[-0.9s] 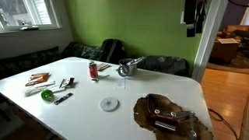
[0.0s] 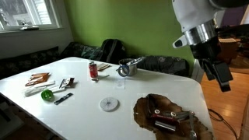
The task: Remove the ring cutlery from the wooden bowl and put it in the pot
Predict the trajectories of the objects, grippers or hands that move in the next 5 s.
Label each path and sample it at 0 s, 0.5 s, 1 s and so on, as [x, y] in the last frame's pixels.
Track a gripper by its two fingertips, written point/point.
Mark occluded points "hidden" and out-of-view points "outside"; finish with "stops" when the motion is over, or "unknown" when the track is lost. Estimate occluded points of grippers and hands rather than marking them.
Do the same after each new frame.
metal measuring spoons on a ring: [186, 120] [186, 120] [186, 120] [186, 120] [186, 121] [186, 121] [186, 121] [186, 121] [187, 125] stops
gripper: [212, 80]/[225, 90] [215, 86]/[231, 97] [201, 98]/[212, 111] [194, 109]/[200, 122] [200, 118]/[201, 121] [202, 116]/[205, 124] [202, 118]/[204, 123] [202, 120]/[203, 120] [200, 117]/[204, 127] [195, 111]/[204, 130] [190, 114]/[199, 130]

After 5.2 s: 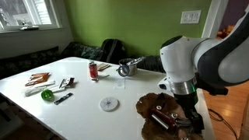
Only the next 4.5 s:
metal measuring spoons on a ring: [186, 127] [181, 127] [177, 132] [183, 125] [184, 101] [174, 74] [160, 50] [146, 44] [134, 46] [127, 53]
red toy car with white wheels: [163, 119] [163, 116] [160, 123] [162, 126] stops
gripper: [188, 117]/[198, 132] [189, 124]/[194, 130] [187, 126]/[190, 129] [195, 120]/[199, 122] [195, 89]/[200, 90] [174, 64]/[177, 64] [159, 36]/[159, 37] [154, 36]/[154, 37] [138, 40]/[138, 41] [130, 46]/[130, 47]

